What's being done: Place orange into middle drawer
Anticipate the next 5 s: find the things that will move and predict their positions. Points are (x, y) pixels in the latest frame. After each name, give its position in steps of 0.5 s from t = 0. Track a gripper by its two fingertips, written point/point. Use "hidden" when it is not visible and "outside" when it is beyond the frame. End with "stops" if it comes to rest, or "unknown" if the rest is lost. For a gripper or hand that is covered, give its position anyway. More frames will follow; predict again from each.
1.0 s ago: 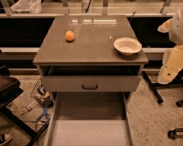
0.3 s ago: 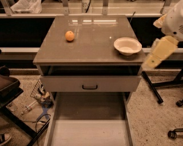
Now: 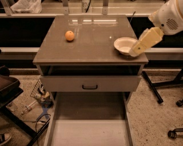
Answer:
orange: (69, 36) (69, 36) (69, 36) (69, 36) (69, 36) (69, 36) (69, 36) (68, 36) (67, 35) (73, 37) (78, 39)
robot gripper with yellow fingers: (132, 54)/(149, 18) (120, 42)/(142, 10) (111, 39)/(135, 9) (84, 36)/(103, 14) (66, 36)/(81, 19) (61, 41)/(75, 25) (61, 41)/(71, 30) (62, 40)/(69, 33) (61, 39)/(69, 32) (66, 41)/(75, 33) (71, 44)/(81, 34)

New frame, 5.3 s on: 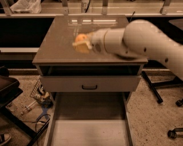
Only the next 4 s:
orange: (82, 41) (89, 61) (96, 81) (102, 99) (104, 109) (103, 118) (103, 120) (103, 120) (102, 123)
robot gripper with yellow fingers: (74, 46)/(85, 35) (81, 65)/(92, 55) (89, 85)/(99, 76) (96, 103)/(104, 94) (99, 114)/(106, 106) (100, 123)/(104, 114) (100, 125)/(104, 116) (99, 125)/(104, 116) (98, 130)/(103, 114)

